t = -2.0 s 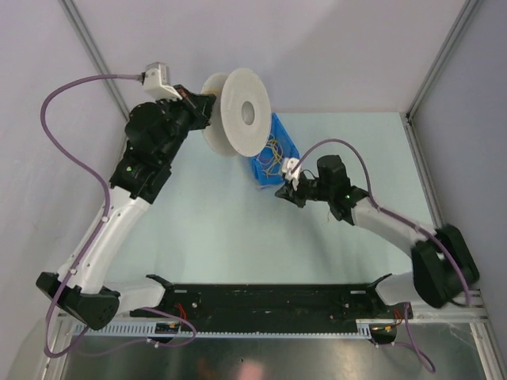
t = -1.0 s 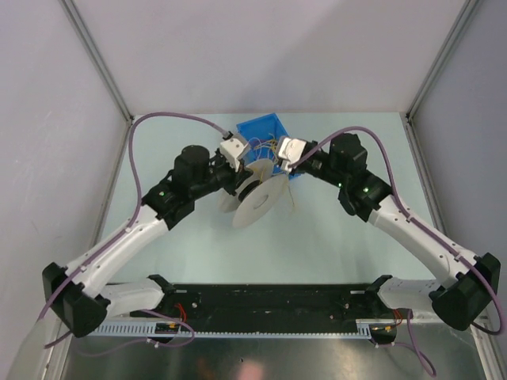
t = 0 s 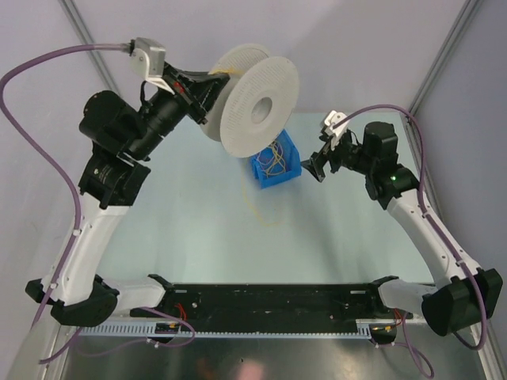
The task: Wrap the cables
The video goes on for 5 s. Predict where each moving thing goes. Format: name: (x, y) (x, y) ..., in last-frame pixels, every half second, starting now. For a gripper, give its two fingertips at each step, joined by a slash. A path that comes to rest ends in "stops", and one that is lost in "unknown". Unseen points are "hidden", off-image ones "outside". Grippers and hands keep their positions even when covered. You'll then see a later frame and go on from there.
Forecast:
white perforated spool: (249, 101) (230, 85) (231, 85) (233, 86) (234, 90) (234, 93) (229, 96) (225, 99) (224, 105) (242, 142) (254, 160)
thin yellow cable: (241, 142) (230, 111) (231, 111) (232, 111) (233, 114) (234, 116) (237, 115) (240, 114) (241, 117) (244, 150) (255, 161)
robot's left gripper: (227, 73)/(227, 73) (200, 62)/(200, 62) (198, 64)/(198, 64) (201, 67)/(201, 67) (203, 71)/(203, 71) (202, 73)/(202, 73) (188, 74)/(188, 74) (189, 91)/(189, 91) (195, 93)/(195, 93) (224, 123)/(224, 123) (253, 153)/(253, 153)
robot's right gripper: (301, 162)/(319, 138) (280, 177)/(293, 152) (249, 168)/(261, 144) (243, 174)/(252, 151) (263, 166)/(275, 142) (242, 183)/(250, 162) (280, 153)/(280, 153) (320, 148)/(320, 148) (288, 190)/(288, 190) (270, 204)/(270, 204) (278, 163)/(278, 163)

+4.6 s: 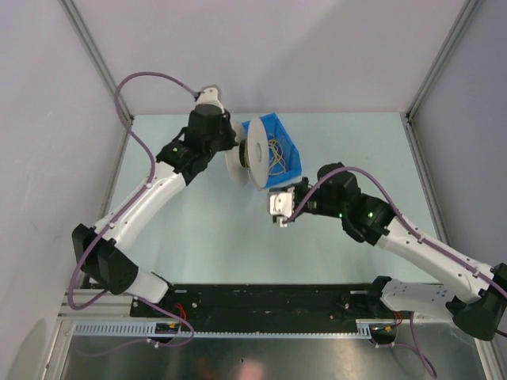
white perforated spool: (247, 153) (257, 163) (266, 174) (269, 173) (265, 157) (262, 135) (256, 118) (249, 104) (249, 109) (247, 112) (250, 137)
thin yellow cable: (246, 159) (258, 162) (271, 165) (279, 160) (282, 148) (273, 138) (258, 134) (252, 118) (254, 125) (253, 125) (252, 144)
robot's left gripper: (234, 133)/(234, 133) (257, 156)/(257, 156) (263, 171)/(263, 171) (258, 161)/(258, 161) (255, 131)/(255, 131) (245, 107)/(245, 107) (235, 95)/(235, 95) (223, 92)/(223, 92) (221, 97)/(221, 97) (219, 101)/(219, 101) (212, 110)/(212, 110)
robot's right gripper: (270, 190)/(270, 190) (281, 159)/(281, 159) (304, 144)/(304, 144) (312, 149)/(312, 149) (315, 165)/(326, 143) (311, 171)/(326, 147) (297, 183)/(310, 162) (282, 177)/(298, 163) (273, 181)/(285, 168) (278, 180)/(278, 180) (270, 204)/(270, 204)

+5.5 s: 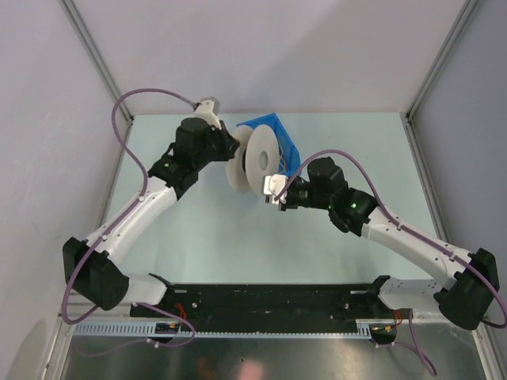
white perforated spool: (253, 160) (254, 178) (256, 179) (258, 177) (259, 173) (249, 157) (248, 156) (250, 163) (255, 173) (261, 183) (264, 190)
thin yellow cable: (250, 161) (251, 175) (254, 174) (257, 168) (259, 162) (249, 153) (249, 152) (250, 158) (257, 163) (265, 169) (270, 174)
robot's left gripper: (238, 142)/(238, 142) (251, 161)/(251, 161) (253, 178)/(253, 178) (247, 164)/(247, 164) (243, 148)/(243, 148) (235, 134)/(235, 134) (234, 136)/(234, 136) (235, 143)/(235, 143) (244, 149)/(244, 149) (259, 160)/(259, 160) (259, 166)/(259, 166)
robot's right gripper: (264, 191)/(264, 191) (262, 164)/(262, 164) (276, 162)/(276, 162) (292, 165)/(292, 165) (286, 164)/(286, 164) (272, 152)/(272, 152) (272, 148)/(272, 148) (273, 153)/(273, 153) (283, 163)/(283, 163) (295, 174)/(295, 174) (297, 185)/(298, 180)

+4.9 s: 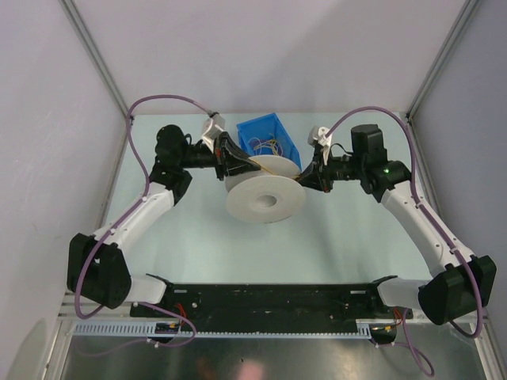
white perforated spool: (265, 188) (261, 194) (261, 196) (263, 192) (291, 167) (327, 143) (356, 137) (351, 124) (348, 122) stops
thin yellow cable: (269, 172) (271, 179) (270, 180) (269, 179) (296, 164) (331, 147) (360, 146) (355, 133) (351, 129) (348, 124) (348, 124)
robot's left gripper: (260, 166)/(260, 166) (259, 172)/(259, 172) (261, 175)/(261, 175) (263, 167)/(262, 169) (238, 137)/(245, 147) (232, 137)/(241, 144) (224, 139)/(236, 147) (215, 134)/(230, 144) (212, 136)/(228, 146) (212, 137)/(228, 146) (196, 134)/(217, 141)
robot's right gripper: (296, 182)/(296, 181) (295, 189)/(300, 175) (288, 192)/(289, 185) (290, 188)/(290, 188) (310, 177)/(310, 177) (353, 146)/(353, 146) (366, 150)/(366, 150) (363, 141)/(363, 141) (355, 137)/(356, 144) (369, 142)/(372, 157) (378, 141)/(391, 158)

